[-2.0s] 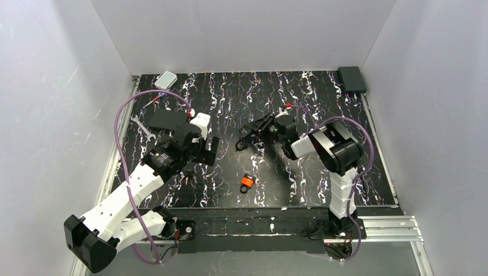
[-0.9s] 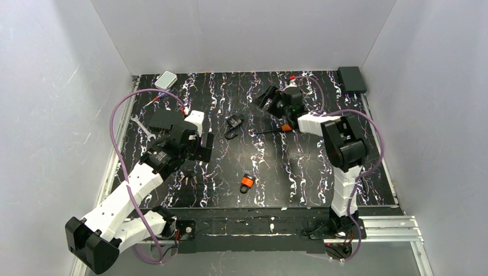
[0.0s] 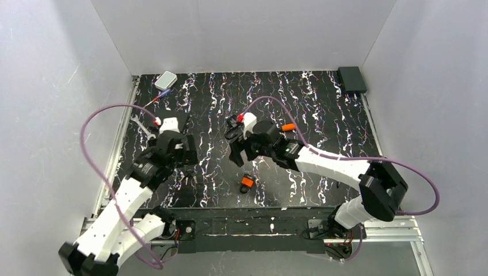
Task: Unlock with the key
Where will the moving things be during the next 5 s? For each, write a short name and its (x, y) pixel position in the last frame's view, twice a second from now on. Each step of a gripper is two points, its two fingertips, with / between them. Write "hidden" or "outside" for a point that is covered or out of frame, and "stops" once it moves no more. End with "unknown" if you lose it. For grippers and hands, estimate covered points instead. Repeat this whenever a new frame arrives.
black-headed keys on a ring: (188, 176) (188, 176) (188, 176) (188, 176) (188, 176) (188, 176) (197, 168) (206, 160) (221, 151) (229, 145) (230, 145)
robot's left gripper: (171, 155)/(194, 153) (147, 154)/(172, 149) (145, 152)/(171, 147) (146, 151)/(171, 147) (146, 151)/(171, 146) (146, 151)/(171, 146) (148, 150)/(173, 147) (164, 148)/(187, 148) (199, 143)/(212, 143) (219, 141)/(224, 140) (226, 140)/(226, 140)
robot's right gripper: (230, 156)/(245, 144) (209, 183)/(210, 165) (191, 177)/(191, 166) (185, 180)/(185, 168) (183, 179)/(183, 168) (183, 175)/(183, 170) (195, 173)/(196, 167) (210, 153)/(214, 148) (228, 145)/(232, 141) (231, 143)/(236, 139) (231, 143)/(236, 139)

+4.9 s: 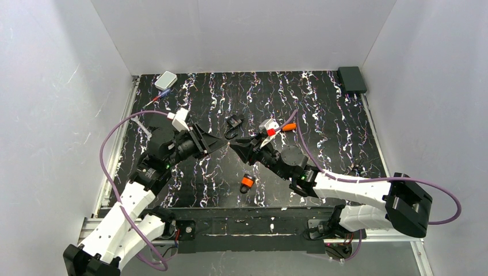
black-headed keys on a ring: (230, 145) (230, 145) (233, 148) (237, 153) (238, 156) (237, 156) (237, 156) (240, 159) (259, 150) (277, 149) (280, 151)
robot's left gripper: (223, 143)/(226, 141) (226, 140)/(226, 140) (226, 145)/(226, 145) (229, 149)/(229, 149) (229, 150)/(229, 150) (229, 151)/(229, 151) (226, 155)/(230, 150) (211, 155)/(222, 151) (224, 162)/(239, 167) (240, 173)/(252, 182) (245, 178)/(254, 186)
robot's right gripper: (231, 143)/(236, 140) (232, 143)/(237, 140) (231, 161)/(246, 141) (234, 168)/(244, 148) (233, 162)/(239, 148) (233, 155)/(235, 152) (232, 157)/(233, 154) (243, 153)/(245, 151) (266, 146)/(268, 145) (279, 147)/(280, 146) (279, 149)/(281, 148)

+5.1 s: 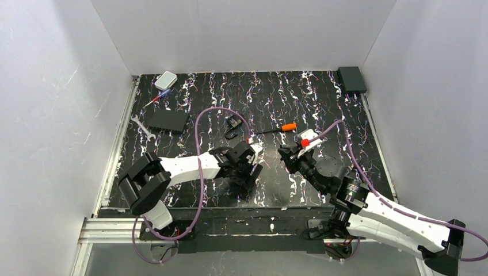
black-headed keys on a ring: (280, 152) (280, 152) (284, 150) (282, 151) (276, 155) (271, 161) (266, 169) (261, 178) (261, 184) (255, 182) (251, 181)
orange and black padlock: hidden hidden hidden hidden (234, 192) (234, 190) (234, 183) (235, 176) (234, 172) stops
robot's left gripper: (243, 178)/(254, 187) (251, 176)/(256, 181) (248, 178)/(250, 186) (244, 184)/(242, 192) (241, 186)/(239, 194) (238, 193)/(237, 201) (240, 178)/(239, 186) (240, 172)/(240, 180) (240, 167)/(239, 174) stops
robot's right gripper: (279, 149)/(281, 148) (279, 149)/(281, 148) (285, 147)/(287, 146) (280, 149)/(282, 148) (274, 154)/(275, 152) (270, 155)/(272, 153) (268, 161)/(269, 159) (259, 169)/(261, 168) (258, 183)/(260, 182) (255, 186)/(256, 185) (249, 182)/(250, 181)

